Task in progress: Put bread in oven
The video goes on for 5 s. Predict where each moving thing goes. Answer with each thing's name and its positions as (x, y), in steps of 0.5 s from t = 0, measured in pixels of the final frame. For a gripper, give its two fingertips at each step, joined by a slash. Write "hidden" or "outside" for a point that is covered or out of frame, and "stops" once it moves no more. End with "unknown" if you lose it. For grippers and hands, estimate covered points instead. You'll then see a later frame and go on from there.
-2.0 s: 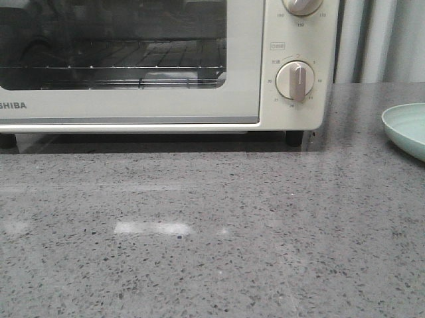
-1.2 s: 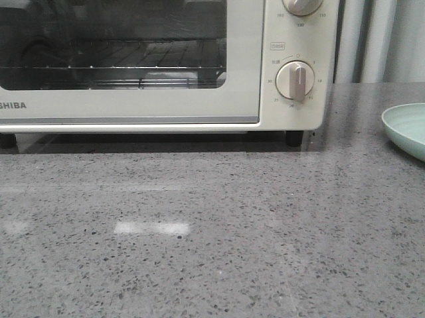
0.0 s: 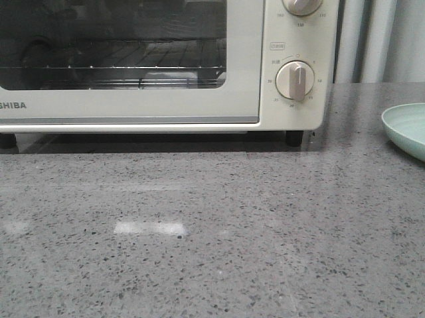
oven door with glass window: (129, 62) (129, 62) (129, 62) (129, 62) (129, 62) (129, 62) (130, 62) (131, 63) (135, 90) (136, 156) (137, 175)
wire oven rack: (125, 55) (125, 55) (125, 55) (125, 55) (125, 55) (125, 55) (125, 55) (125, 53) (125, 54) (127, 71) (127, 76)

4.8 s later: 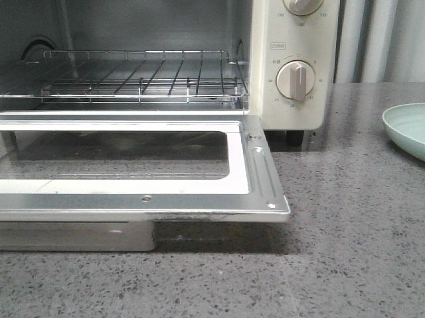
golden croissant bread: hidden hidden hidden hidden hidden hidden hidden (405, 7) (291, 18) (148, 32) (135, 41)

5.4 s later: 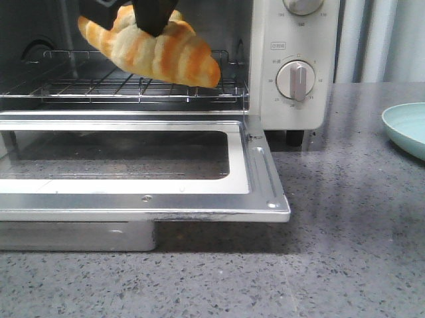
golden croissant bread: (150, 48) (148, 48) (154, 52) (158, 56) stops
black gripper: (108, 28)/(153, 35) (89, 23)/(129, 45) outside outside outside outside outside outside outside outside outside

